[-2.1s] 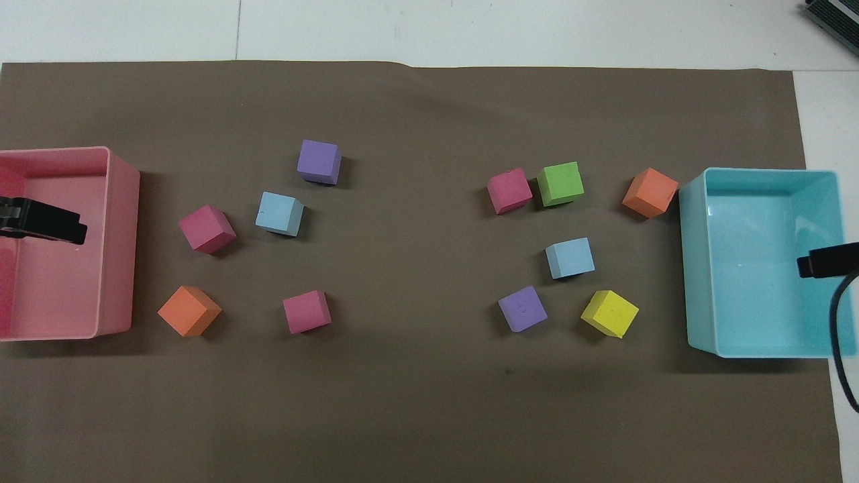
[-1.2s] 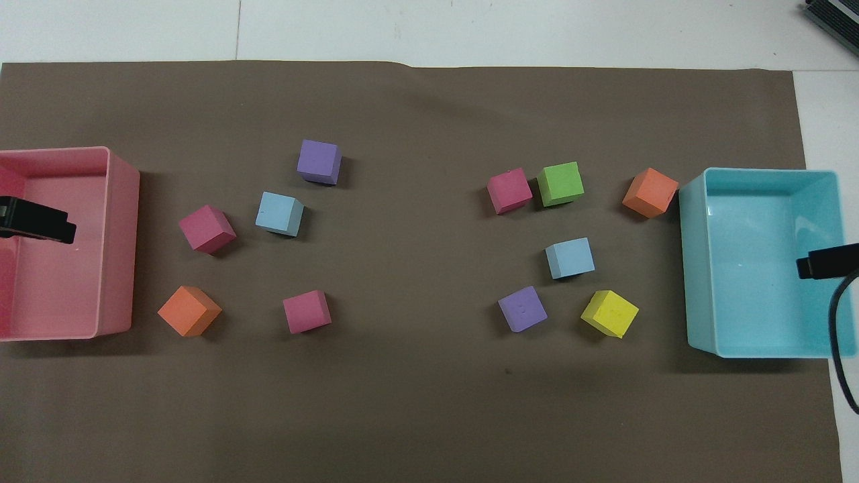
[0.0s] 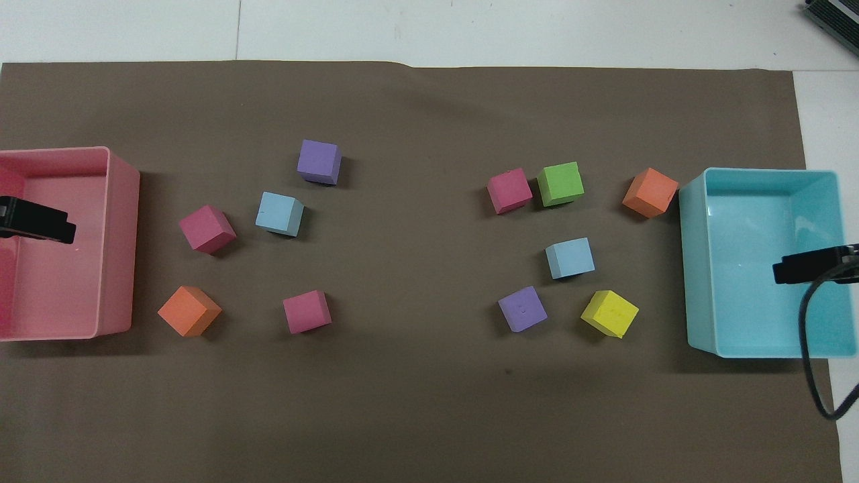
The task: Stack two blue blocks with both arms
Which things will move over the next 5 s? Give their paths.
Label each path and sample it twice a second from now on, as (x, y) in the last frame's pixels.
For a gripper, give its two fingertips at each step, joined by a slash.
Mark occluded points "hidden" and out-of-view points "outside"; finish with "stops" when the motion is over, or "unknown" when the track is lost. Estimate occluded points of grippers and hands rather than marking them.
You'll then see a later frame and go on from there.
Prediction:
light blue block: (570, 258) (570, 258) (570, 258) (570, 258) (570, 258) (570, 258) (570, 258) (570, 258) (572, 256) (581, 235) (554, 230)
robot's right gripper: outside/(781, 273) (758, 258)/(686, 261) (691, 243)/(629, 246) (627, 235)/(571, 240) (608, 247)/(558, 253) (599, 263)/(553, 270) (597, 269)/(552, 278) (593, 269)/(550, 277) (584, 268)/(556, 274) (594, 251)/(568, 255) (567, 248)/(539, 251)

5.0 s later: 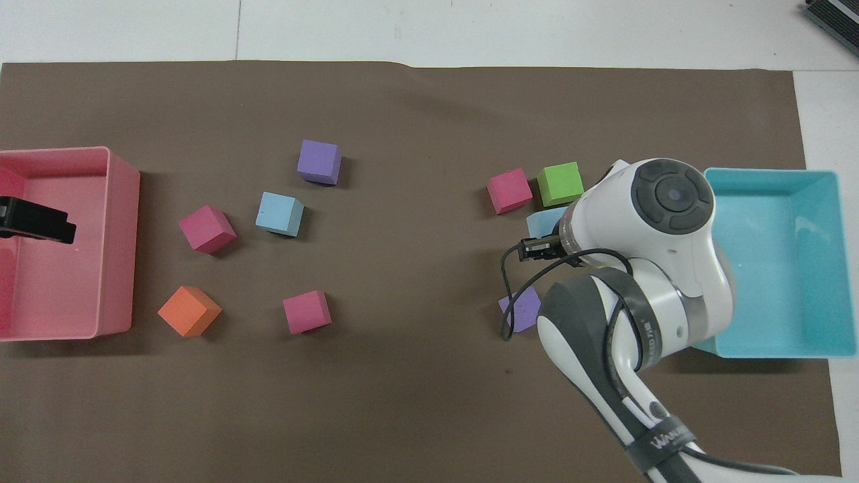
light blue block: (553, 229) (498, 229) hidden hidden hidden hidden hidden (408, 256) stops
robot's left gripper: (62, 232)/outside (62, 232)/outside (62, 232)/outside (62, 232)/outside (65, 233)/outside (73, 223)/outside (114, 199)/(37, 189) (185, 192)/(120, 180) (246, 203)/(191, 189) (279, 215)/(230, 201) (293, 212)/(246, 200)
robot's right gripper: (566, 248)/(537, 252) (510, 250)/(481, 252) (445, 256)/(417, 255) (430, 262)/(404, 261) (428, 260)/(403, 260) (421, 271)/(396, 271) (424, 272)/(395, 273) (435, 253)/(385, 251) (471, 233)/(419, 225) (496, 229)/(448, 220) (479, 239)/(444, 231)

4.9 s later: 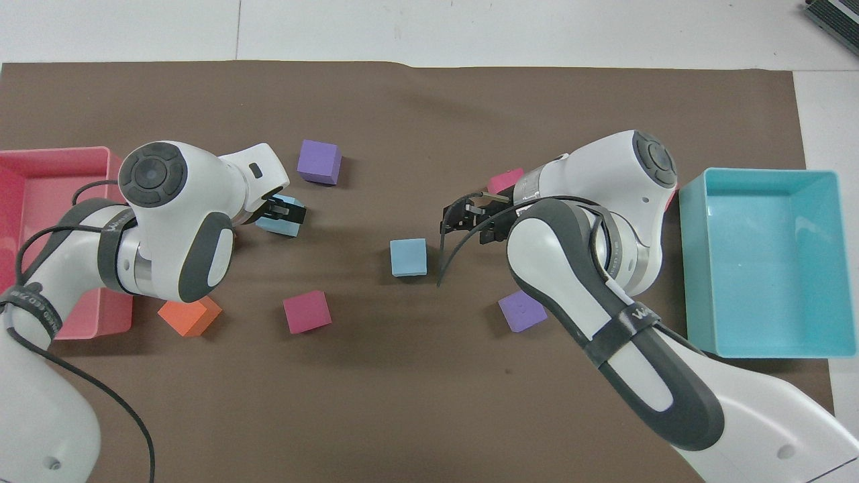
light blue block: (279, 213) (279, 213) (279, 213) (280, 213) (291, 212) (326, 213) (358, 220) hidden hidden hidden hidden
robot's left gripper: (292, 211)/(245, 199) (298, 214)/(253, 204) (298, 217)/(253, 208) (293, 217)/(259, 210) (298, 212)/(270, 209) (336, 211)/(304, 212) (399, 226)/(367, 232) (420, 239)/(389, 246) (420, 243)/(390, 249) (422, 248)/(392, 253) (424, 250)/(394, 255)
robot's right gripper: (480, 237)/(444, 228) (458, 246)/(450, 245) (452, 249)/(452, 249) (445, 248)/(444, 248) stops

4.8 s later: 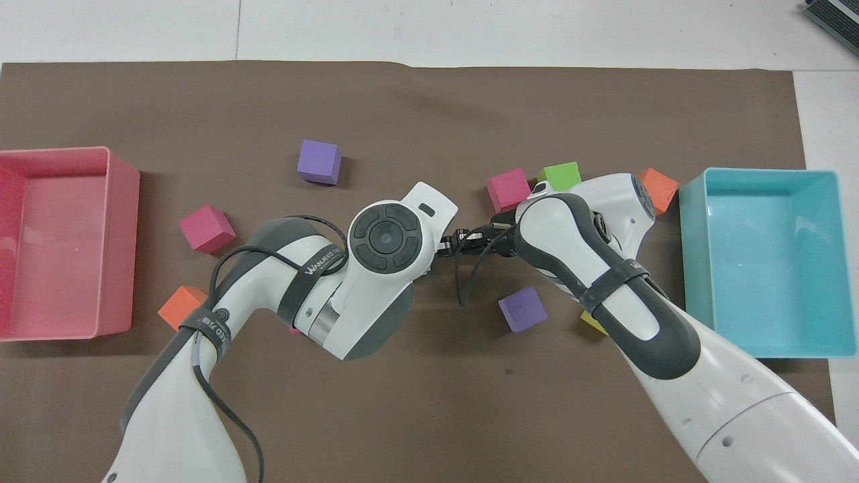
robot's left gripper: (425, 250)/(394, 255) (422, 250)/(392, 254) (425, 253)/(394, 257) (424, 253)/(393, 257) (422, 254)/(391, 257) (421, 254)/(390, 257) (421, 253)/(389, 256) (418, 251)/(385, 254) (427, 250)/(377, 255) (407, 241)/(352, 243) (285, 220)/(221, 216)

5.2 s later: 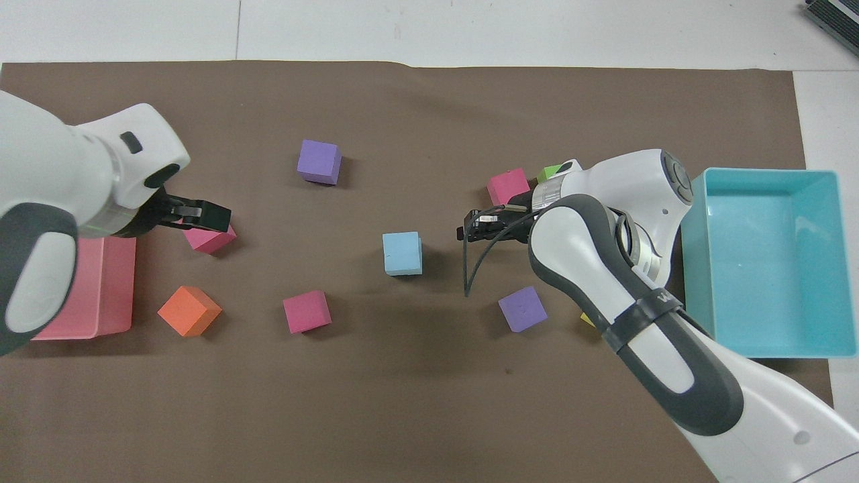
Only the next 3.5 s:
robot's left gripper: (213, 221)/(145, 213) (96, 222)/(16, 213) (75, 229)/outside (70, 238)/outside stops
robot's right gripper: (470, 235)/(461, 234) (554, 212)/(509, 218) (627, 178)/(575, 191) (690, 182)/(628, 192) (774, 217)/(702, 224) outside/(795, 245) outside/(808, 267) outside/(808, 265)

